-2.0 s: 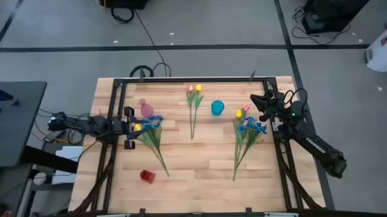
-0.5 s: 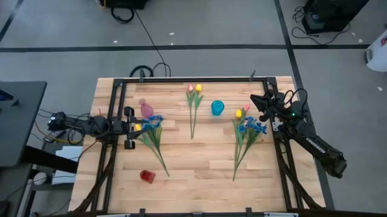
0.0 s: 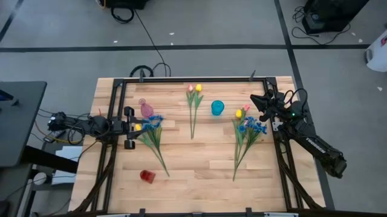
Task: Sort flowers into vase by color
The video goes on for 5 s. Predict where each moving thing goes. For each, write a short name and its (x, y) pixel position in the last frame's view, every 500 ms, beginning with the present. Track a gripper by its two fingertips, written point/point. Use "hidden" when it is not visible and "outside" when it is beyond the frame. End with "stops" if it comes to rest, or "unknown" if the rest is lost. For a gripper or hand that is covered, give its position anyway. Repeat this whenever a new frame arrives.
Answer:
robot's left gripper: (148, 123)/(148, 130) (144, 120)/(144, 127) (138, 116)/(135, 121) (135, 112)/(132, 118) (158, 114)/(158, 120) (186, 115)/(189, 121) (190, 105)/(195, 109) (189, 103)/(194, 106) (188, 103)/(192, 106) stops
robot's right gripper: (250, 97)/(250, 95) (250, 97)/(250, 95) (250, 97)/(250, 95) (264, 90)/(264, 88) (263, 91)/(263, 90) (259, 100)/(258, 98) (253, 96)/(253, 94) (242, 103)/(241, 101) (240, 107)/(240, 104) (240, 107)/(240, 104) (233, 105)/(233, 103)

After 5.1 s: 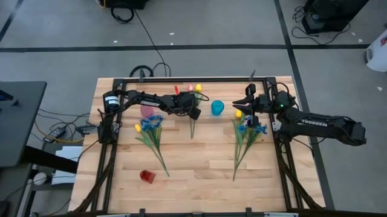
pink tulip: (190, 108) (187, 110) (189, 101) (215, 90) (216, 90) (206, 87) (179, 82) (161, 78) (153, 74) (143, 71) (144, 77)
robot's left gripper: (186, 105)/(192, 108) (187, 107)/(189, 108) (191, 99)/(191, 99) (215, 91)/(215, 91) (218, 90)/(218, 90) (205, 89)/(205, 89) (179, 86)/(179, 86) (159, 85)/(160, 86) (151, 79)/(152, 79) (139, 74)/(140, 75) (164, 89)/(164, 90)
robot's right gripper: (233, 105)/(233, 102) (232, 104)/(232, 102) (232, 103)/(232, 100) (238, 98)/(239, 96) (239, 98)/(239, 96) (239, 98)/(239, 96) (237, 96)/(237, 94) (235, 95)/(236, 92) stops

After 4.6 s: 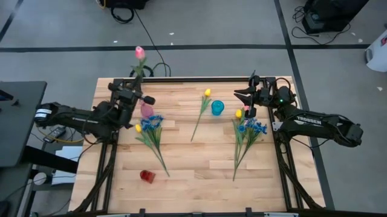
pink tulip: (140, 71) (145, 78) (145, 81) (139, 77) (138, 78) (140, 81) (143, 84) (145, 87) (146, 90) (146, 93) (146, 94)
robot's left gripper: (140, 75)/(140, 75) (163, 90)/(163, 91) (145, 86)/(145, 86) (141, 81)/(141, 82) (139, 81)/(139, 81) (138, 81)/(139, 82) (144, 88)/(144, 88) (146, 92)/(146, 92) (145, 92)/(147, 94) (146, 92)/(151, 97) (142, 91)/(149, 97)

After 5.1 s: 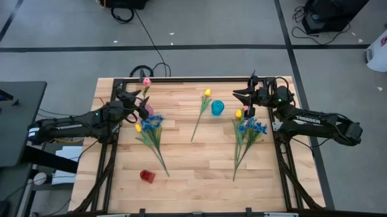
yellow tulip: (202, 111) (202, 111) (202, 111) (202, 111) (202, 111) (202, 111) (201, 111) (198, 108) (199, 95) (216, 86) (231, 81)
robot's left gripper: (141, 90)/(149, 97) (136, 93)/(145, 99) (139, 114)/(147, 117) (163, 127)/(169, 130) (178, 124)/(184, 128) (191, 115)/(197, 120) (197, 109)/(203, 114) (197, 109)/(199, 112) (195, 98)/(195, 98) (223, 83)/(223, 83) (228, 85)/(228, 85)
robot's right gripper: (233, 94)/(233, 91) (234, 91)/(234, 88) (236, 86)/(237, 83) (237, 85)/(237, 82) (236, 86)/(237, 83) (236, 87)/(237, 85) (236, 88)/(237, 85) (236, 88)/(237, 85) (238, 86)/(238, 84) (242, 86)/(243, 84) (243, 86)/(243, 83)

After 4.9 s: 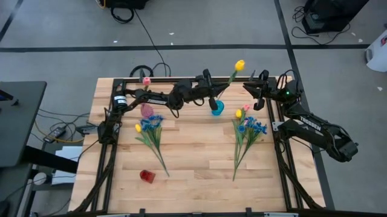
yellow tulip: (231, 80) (231, 84) (232, 88) (233, 93) stops
robot's left gripper: (228, 84)/(228, 84) (228, 86)/(228, 87) (229, 92)/(230, 92) (229, 96)/(230, 98) (227, 95)/(229, 101) (210, 105)/(212, 112) (166, 139)/(173, 141) (160, 142)/(167, 145) (177, 151)/(183, 153) (170, 152)/(175, 155) (179, 156)/(183, 158)
robot's right gripper: (243, 86)/(243, 83) (243, 86)/(243, 83) (243, 86)/(243, 83) (243, 87)/(243, 84) (243, 87)/(243, 84) (243, 87)/(243, 84) (242, 89)/(243, 86) (241, 93)/(241, 90) stops

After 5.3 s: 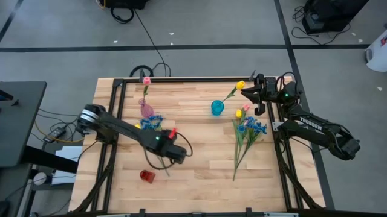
blue flower bunch: (155, 138) (155, 138) (155, 138) (155, 138) (155, 138) (155, 138) (158, 137) (164, 135) (181, 124) (193, 111) (191, 108)
robot's left gripper: (169, 149)/(173, 150) (163, 142)/(166, 143) (163, 145)/(166, 145) (165, 149)/(170, 149) (156, 151)/(162, 151) (156, 149)/(162, 149) (156, 150)/(162, 150) (159, 149)/(160, 149) (177, 135)/(178, 135) (185, 126)/(185, 126) (178, 118)/(178, 118)

